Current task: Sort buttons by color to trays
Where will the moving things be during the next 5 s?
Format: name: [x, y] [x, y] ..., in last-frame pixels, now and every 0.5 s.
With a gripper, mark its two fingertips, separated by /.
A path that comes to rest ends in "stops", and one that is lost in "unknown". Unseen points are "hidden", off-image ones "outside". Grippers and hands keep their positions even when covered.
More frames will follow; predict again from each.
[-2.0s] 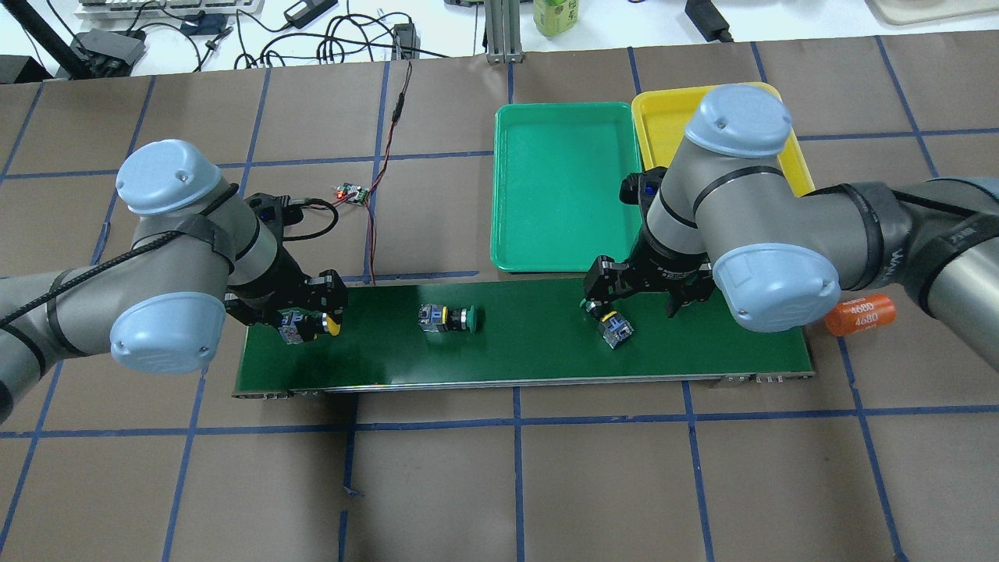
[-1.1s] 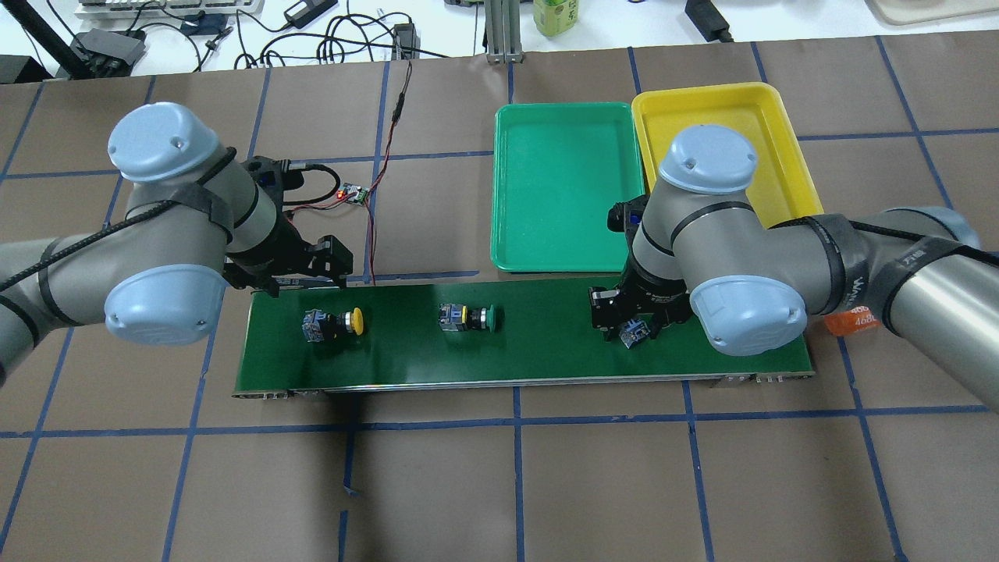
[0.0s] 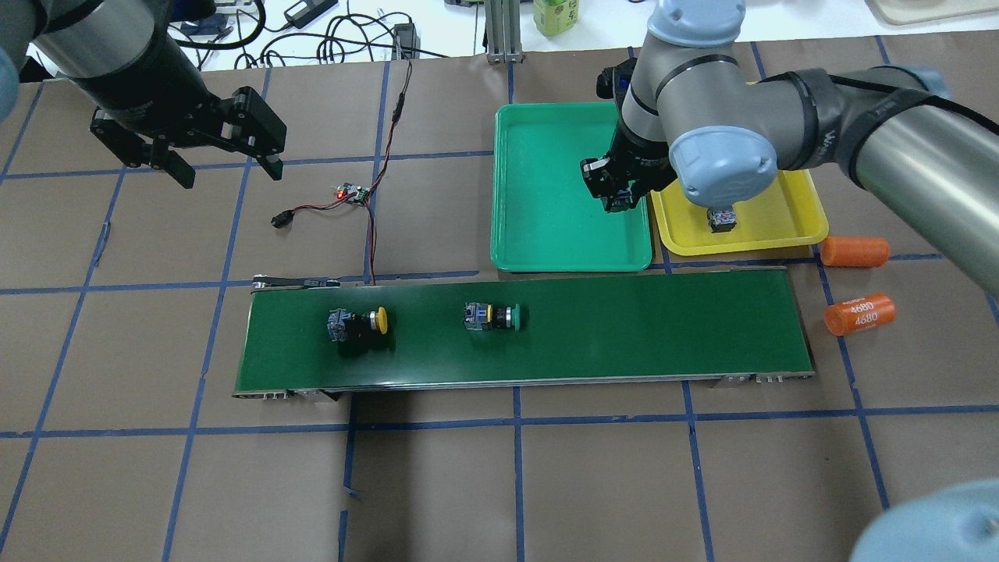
green push button: [621, 195] [591, 214] [580, 216] stops
green push button: [493, 317] [503, 317] [514, 316] [524, 315] [534, 315] [545, 314] [556, 314] [567, 314] [577, 314] [588, 314] [597, 313]
yellow push button: [357, 323] [368, 323] [378, 323] [388, 322] [399, 322] [410, 322] [420, 321] [431, 321] [441, 320] [452, 320] [462, 320]
robot's right gripper: [610, 206]/[631, 204] [591, 210]/[625, 207] [597, 199]/[654, 195] [630, 188]/[697, 203] [649, 212]/[714, 250] [643, 234]/[694, 282] [601, 246]/[642, 296] [594, 278]/[632, 328] [582, 291]/[618, 339] [580, 296]/[616, 344] [584, 303]/[612, 341]

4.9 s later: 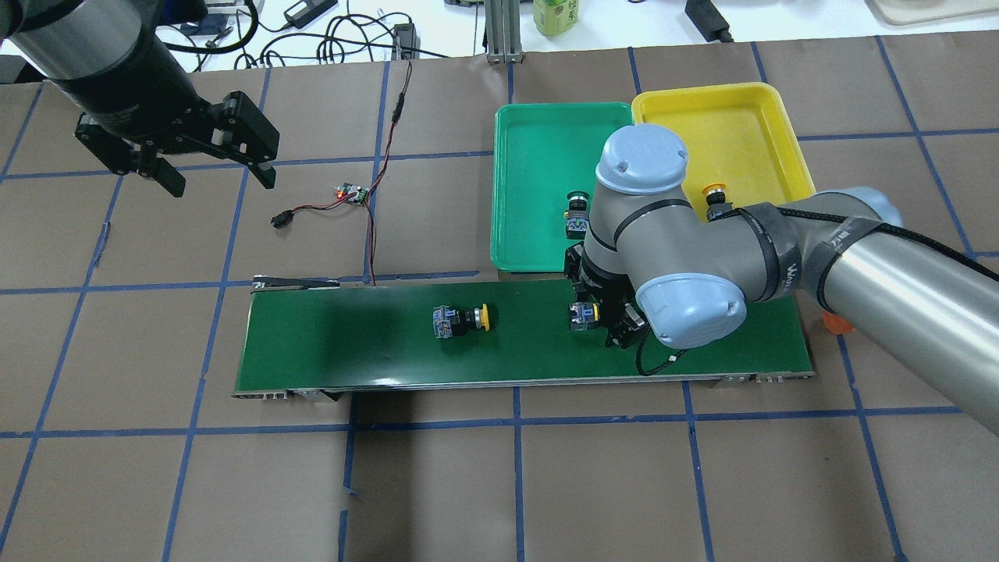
green push button: [596, 314] [600, 306] [624, 248] [625, 228] [618, 225] [618, 229] [618, 229] [618, 229] hidden hidden hidden
yellow push button: [460, 320] [473, 319] [484, 318] [496, 318] [508, 318] [519, 317] [528, 317] [536, 317] [553, 316] [566, 315] [577, 315]
robot's left gripper: [186, 187]/[269, 179] [186, 187]/[269, 179] [183, 186]/[267, 178] [184, 185]/[267, 177] [186, 188]/[270, 180] [184, 188]/[268, 180] [184, 201]/[268, 194] [192, 211]/[275, 203] stops
robot's right gripper: [583, 301]/[614, 342] [594, 304]/[607, 320] [609, 244]/[626, 257] [628, 217]/[647, 226] [608, 219]/[629, 226] [603, 210]/[657, 226] [627, 237]/[687, 261] [598, 250]/[646, 291] [580, 268]/[622, 311] [569, 281]/[609, 323] [563, 290]/[600, 332]

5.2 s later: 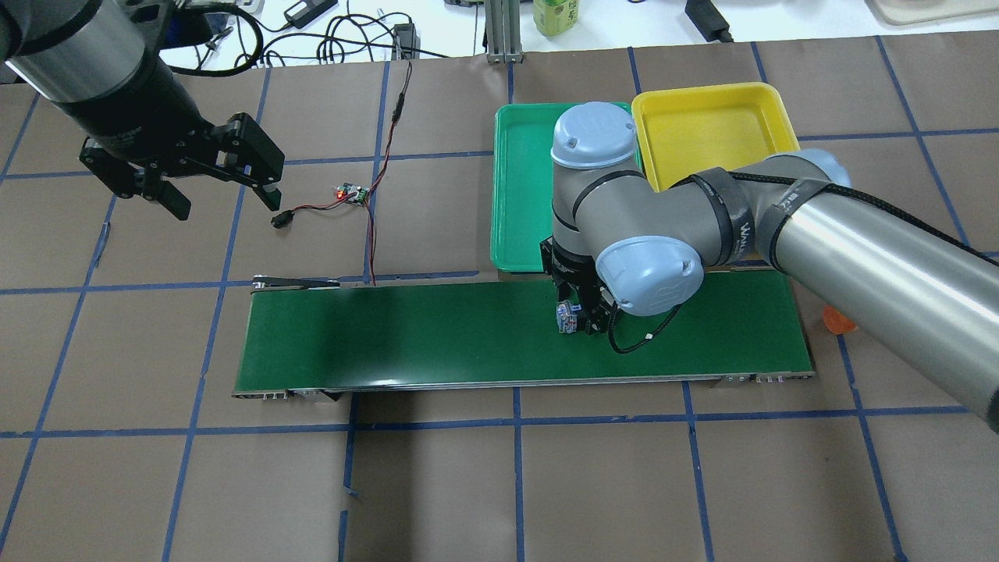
yellow push button: [582, 315] [611, 263] [639, 212] [663, 209] [687, 207] [689, 209] [681, 214] stops
robot's left gripper: [190, 210]/[274, 201] [188, 208]/[272, 199] [187, 208]/[271, 199] [182, 203]/[266, 194] [181, 202]/[266, 193] [182, 203]/[266, 194] [178, 201]/[263, 192] [157, 181]/[245, 173] stops
robot's right gripper: [565, 295]/[597, 330] [583, 286]/[598, 300] [634, 205]/[654, 214] [669, 203]/[690, 203] [681, 204]/[700, 201] [679, 206]/[711, 200] [690, 193]/[753, 181] [720, 209]/[804, 202] [725, 248]/[817, 249] stops

